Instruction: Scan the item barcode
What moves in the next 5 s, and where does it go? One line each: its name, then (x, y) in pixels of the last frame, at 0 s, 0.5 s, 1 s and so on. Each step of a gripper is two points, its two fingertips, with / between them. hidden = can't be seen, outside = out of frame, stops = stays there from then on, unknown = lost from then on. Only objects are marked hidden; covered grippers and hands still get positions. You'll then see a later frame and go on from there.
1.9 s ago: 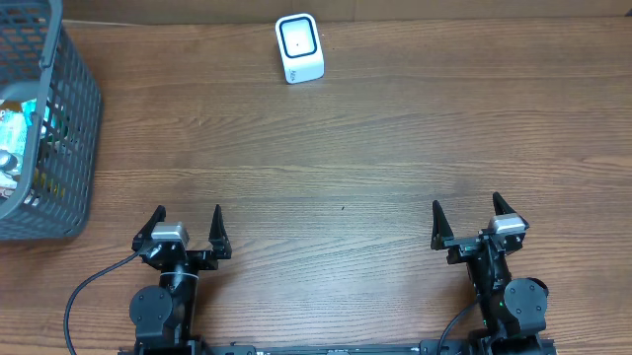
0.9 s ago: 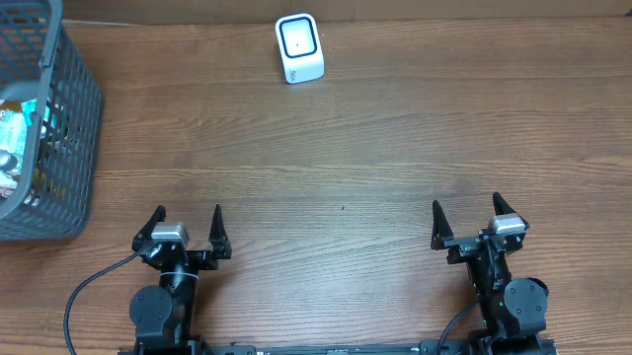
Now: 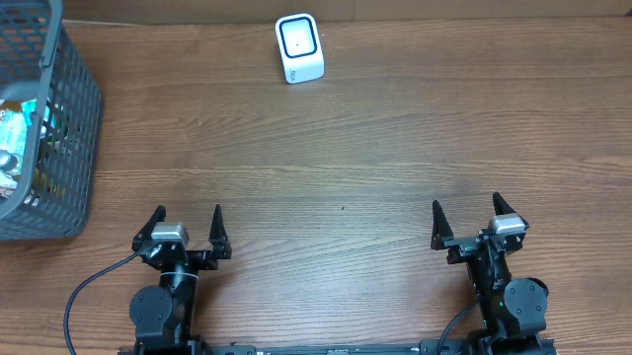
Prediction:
robot's left gripper: (164, 208)/(217, 207) (164, 208)/(217, 207) (164, 208)/(217, 207) (164, 208)/(217, 207) (164, 208)/(217, 207) (155, 209)/(209, 206) (145, 211)/(201, 206) (153, 199)/(212, 202) (119, 208)/(192, 215) (142, 200)/(207, 207) (140, 183)/(205, 187)

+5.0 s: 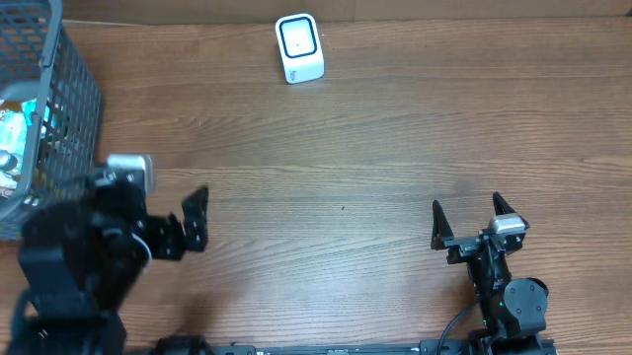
robot's left gripper: (140, 183)/(205, 187) (82, 62)/(160, 60) outside/(32, 59) outside outside/(12, 149) outside/(35, 154) (7, 183)/(34, 155) (10, 182)/(37, 155) (13, 181)/(37, 157) (14, 182)/(39, 157) (18, 179)/(38, 158)

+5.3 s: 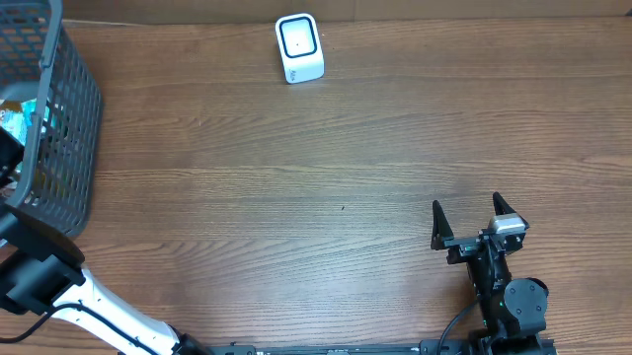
yellow bottle with silver cap: (16, 167) (2, 129) (2, 81) (164, 103) (315, 130) (366, 166) hidden hidden hidden hidden (374, 188)
robot's left gripper: (12, 173)/(30, 155) outside outside (154, 45)/(185, 41) (307, 102)/(332, 110) (366, 146)/(389, 155) (368, 172)/(390, 179) (367, 171)/(393, 178) (360, 171)/(405, 183) (358, 172)/(403, 189) (359, 165)/(406, 185)

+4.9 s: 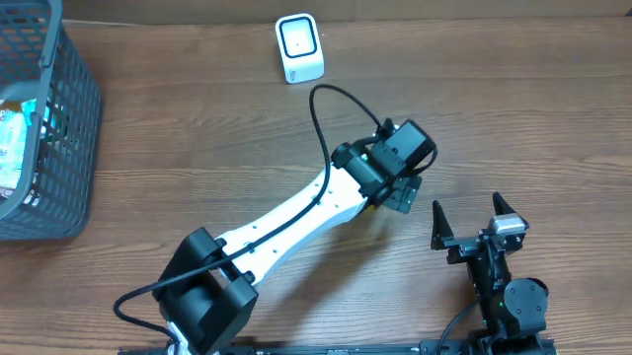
white jar with green lid: (53, 124) (53, 124) (53, 124) hidden (53, 124) (53, 124) (53, 124) (53, 124) (53, 124) (51, 123) (37, 95)
robot's left gripper: (355, 172)/(401, 190) (357, 135)/(409, 154) (280, 68)/(342, 77) (112, 43)/(178, 26) outside/(20, 51) outside/(22, 84) (3, 135)/(46, 104) (34, 146)/(72, 119) (42, 142)/(74, 120) (47, 139)/(69, 124) (26, 124)/(50, 108)

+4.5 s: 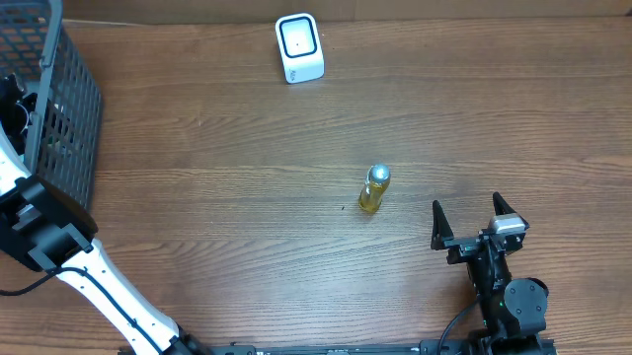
white jar with green lid: (51, 123) (37, 95) (23, 68) (33, 44) (125, 55) (197, 75) (264, 99) (304, 118) hidden hidden hidden
small teal packet: hidden hidden hidden hidden (93, 39) (177, 59) (223, 71) hidden hidden hidden hidden
robot's left gripper: (47, 139)/(69, 124) (26, 124)/(50, 108) outside (11, 61)/(46, 43) (105, 67)/(141, 59) (179, 86)/(216, 87) (249, 111)/(283, 114) (296, 149)/(327, 152) (300, 165)/(330, 164) (318, 179)/(347, 181) (326, 180)/(355, 183)

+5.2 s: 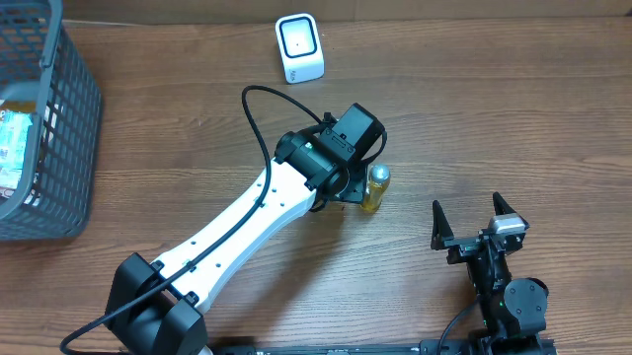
white jar with green lid: hidden hidden (330, 218) (327, 221) (324, 224) stops
robot's left gripper: (325, 183)/(354, 186) (321, 201)/(349, 206) (319, 211)/(346, 216) (315, 215)/(343, 220) (314, 217)/(341, 222) (312, 218)/(340, 223) (313, 217)/(340, 223) (310, 222)/(338, 228) (301, 220)/(346, 229) (301, 216)/(349, 225) (303, 192)/(355, 200)

